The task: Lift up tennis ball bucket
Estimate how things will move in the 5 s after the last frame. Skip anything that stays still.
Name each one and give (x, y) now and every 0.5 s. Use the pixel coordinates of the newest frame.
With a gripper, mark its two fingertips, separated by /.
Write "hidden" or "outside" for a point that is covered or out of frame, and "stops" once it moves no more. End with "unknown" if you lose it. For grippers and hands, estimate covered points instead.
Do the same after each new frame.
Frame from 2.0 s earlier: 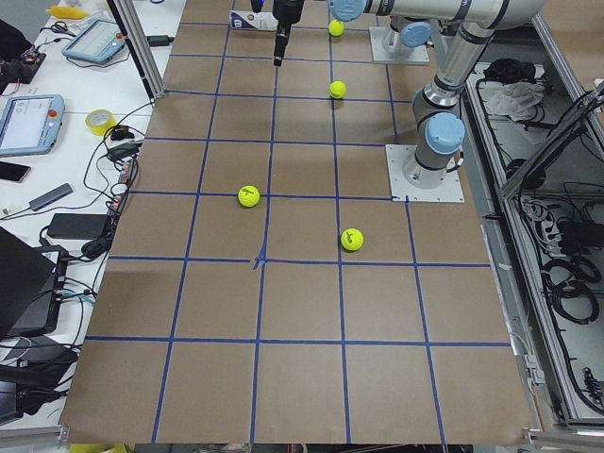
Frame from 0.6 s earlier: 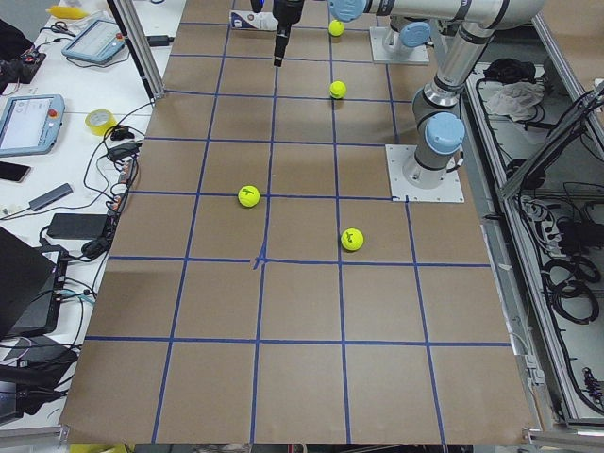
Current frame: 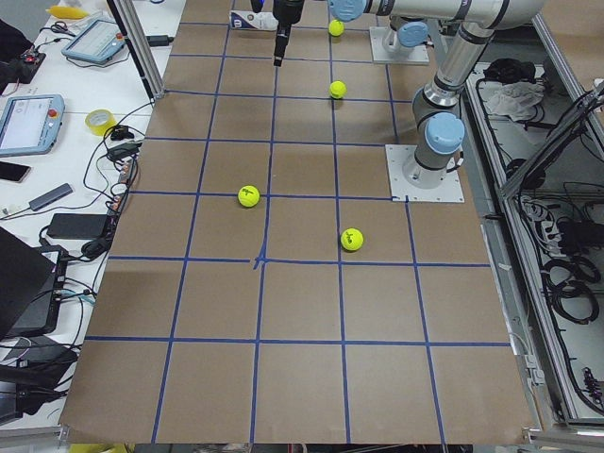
white tennis ball can: (254, 21) (254, 21) (254, 21) (254, 21) (254, 21) (254, 21) (252, 20) (251, 20) (250, 25) (249, 30) (247, 35)
robot's right gripper: outside outside outside (232, 12)/(236, 1) (233, 21)/(237, 10) (237, 27)/(240, 16) (240, 30)/(241, 20) (237, 29)/(237, 20) (234, 31)/(232, 24) (234, 37)/(229, 31) (240, 48)/(233, 43)

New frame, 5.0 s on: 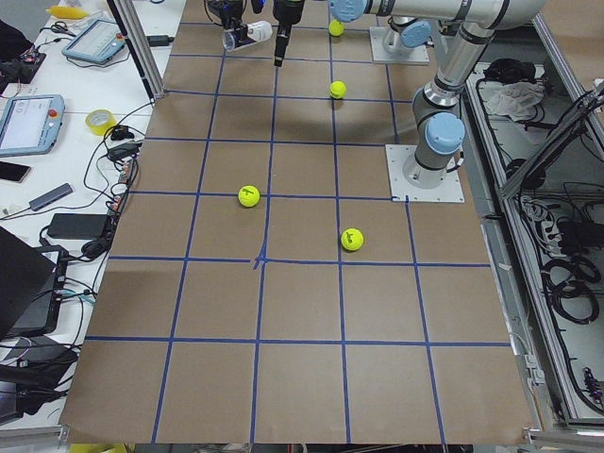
white tennis ball can: (247, 35) (251, 52) (256, 69) (261, 82) (267, 90) (274, 99) (275, 101) (276, 104) (276, 104) (276, 104) hidden
robot's left gripper: (278, 67)/(281, 49) (278, 67)/(281, 49) (278, 67)/(281, 49) (278, 67)/(281, 49) (277, 67)/(281, 49) (277, 67)/(281, 49) (277, 68)/(281, 49) (276, 72)/(280, 53) (270, 85)/(273, 65) (264, 100)/(267, 78) (267, 112)/(270, 89)
robot's right gripper: (241, 49)/(233, 43) (250, 65)/(239, 61) (262, 79)/(249, 77) (272, 92)/(259, 90) (278, 99)/(265, 98) (287, 107)/(267, 106) (286, 105)/(264, 103) (275, 88)/(253, 84) (266, 42)/(245, 37) (269, 6)/outside outside

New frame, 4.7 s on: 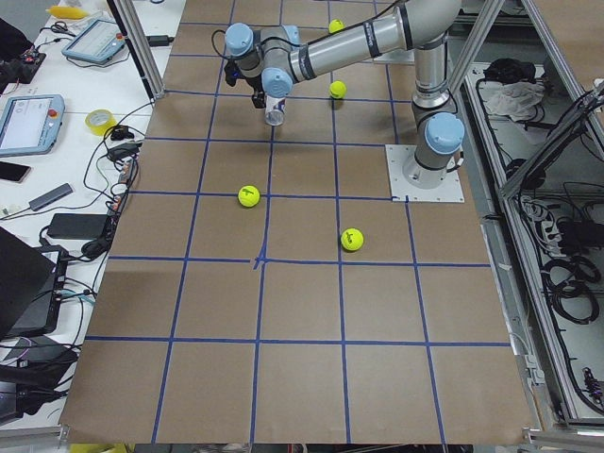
white tennis ball can: (276, 104) hidden hidden hidden hidden (253, 79) (240, 88) (242, 93) (244, 97) stops
robot's left gripper: (265, 106)/(267, 83) (273, 112)/(274, 89) (279, 111)/(278, 94) (272, 98)/(271, 93) (262, 75)/(261, 72) (250, 64)/(249, 63) (242, 69)/(242, 68) (241, 73)/(241, 72) (246, 75)/(246, 74) (246, 75)/(246, 74) (240, 69)/(241, 58)

